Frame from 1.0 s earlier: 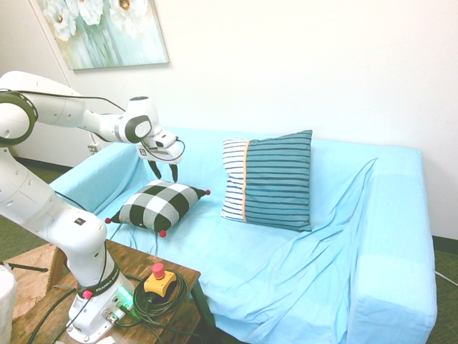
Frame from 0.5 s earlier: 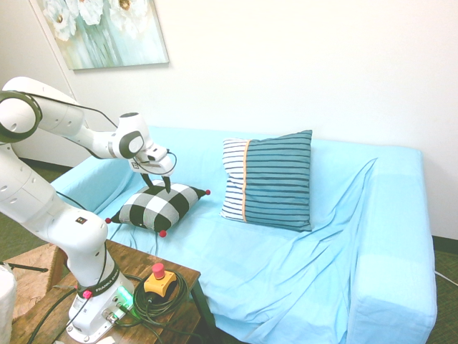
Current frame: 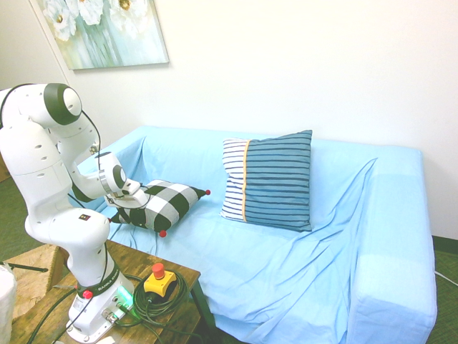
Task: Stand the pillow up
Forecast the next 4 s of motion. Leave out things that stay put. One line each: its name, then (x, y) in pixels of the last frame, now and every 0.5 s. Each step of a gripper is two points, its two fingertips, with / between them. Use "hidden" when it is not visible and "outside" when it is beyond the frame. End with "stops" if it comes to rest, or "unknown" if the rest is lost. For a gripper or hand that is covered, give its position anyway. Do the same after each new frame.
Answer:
black and white checkered pillow: (158, 205) (158, 205) (158, 204) (162, 199) (168, 188) (178, 176) (183, 170) stops
gripper: (144, 221)/(130, 220) (146, 240)/(132, 238) (145, 245)/(132, 243) (146, 227)/(134, 225) (148, 204)/(136, 202) (160, 177)/(148, 175) (164, 164)/(153, 162) (172, 172)/(160, 170) (194, 189)/(180, 187)

